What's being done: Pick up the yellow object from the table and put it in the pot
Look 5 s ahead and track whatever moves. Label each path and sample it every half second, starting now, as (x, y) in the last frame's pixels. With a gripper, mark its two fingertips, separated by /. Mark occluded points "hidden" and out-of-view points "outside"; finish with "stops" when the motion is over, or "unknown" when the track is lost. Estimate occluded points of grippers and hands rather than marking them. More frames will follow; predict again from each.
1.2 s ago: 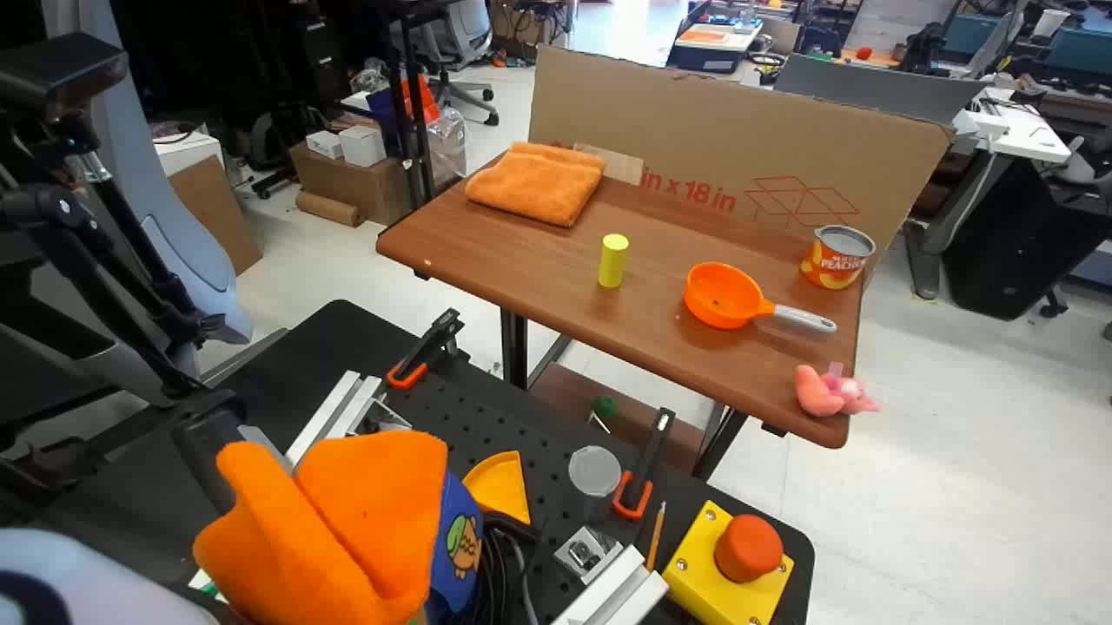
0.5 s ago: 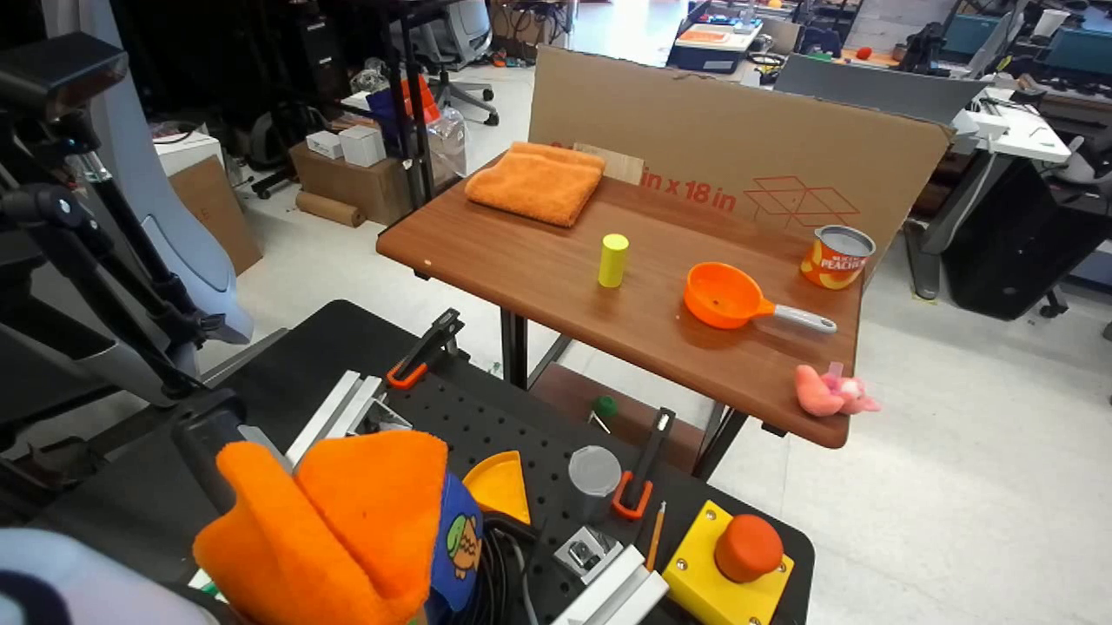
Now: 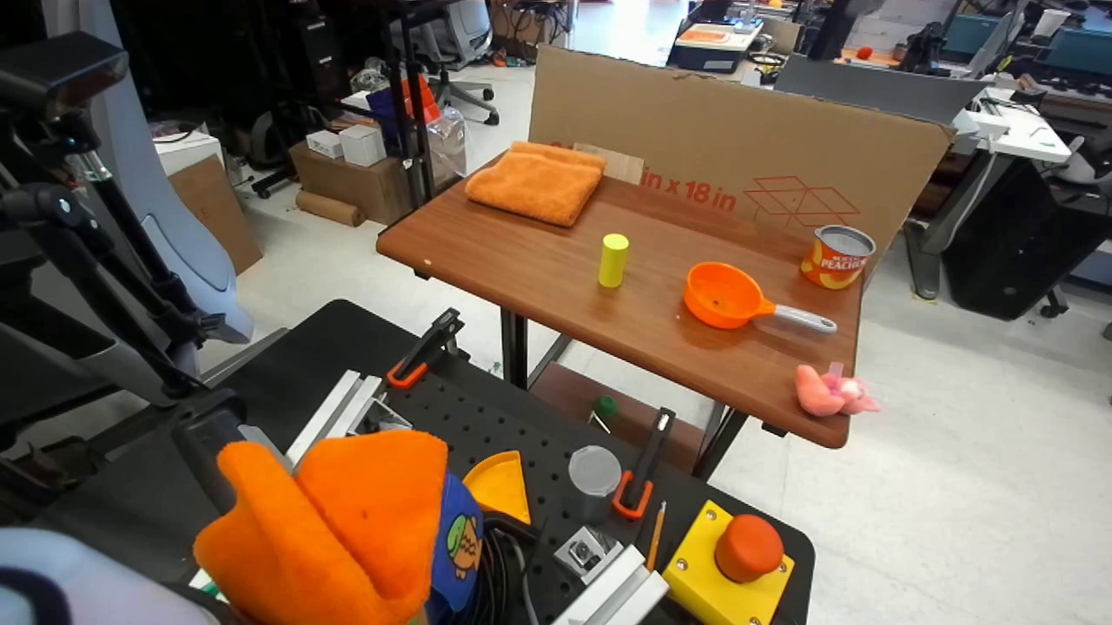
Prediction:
yellow cylinder: (612, 260) (612, 260) (612, 260) (612, 260) (606, 252) (602, 224) (608, 167) (749, 135) (775, 190) (755, 236) (735, 258)
gripper: (822, 60)/(718, 24) (699, 211)/(646, 169) (644, 253)/(600, 210) (632, 270)/(594, 228) (616, 261)/(590, 230) (605, 243)/(590, 224) (621, 178)/(607, 156) (788, 134)/(776, 110) (784, 205)/(776, 184) (761, 254)/(757, 235) (739, 280)/(736, 261)

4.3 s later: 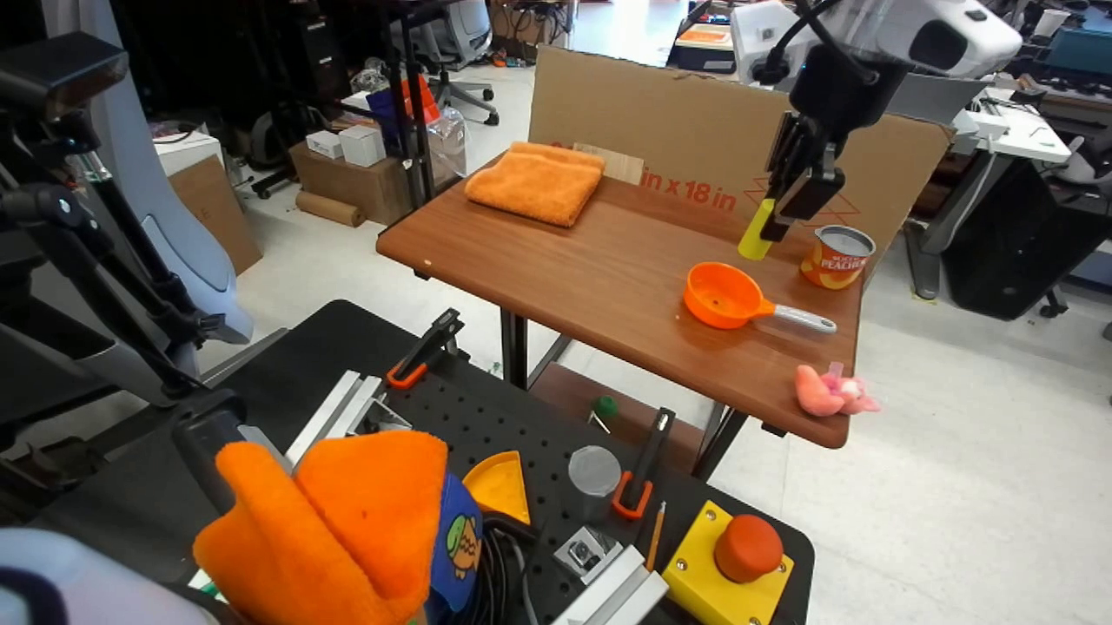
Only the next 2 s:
yellow cylinder: (761, 229) (742, 251) (722, 273) (714, 281) (713, 281)
gripper: (770, 241)/(765, 221) (745, 274)/(742, 255) (725, 290)/(722, 272) (716, 292)/(708, 270) (688, 273)/(669, 235)

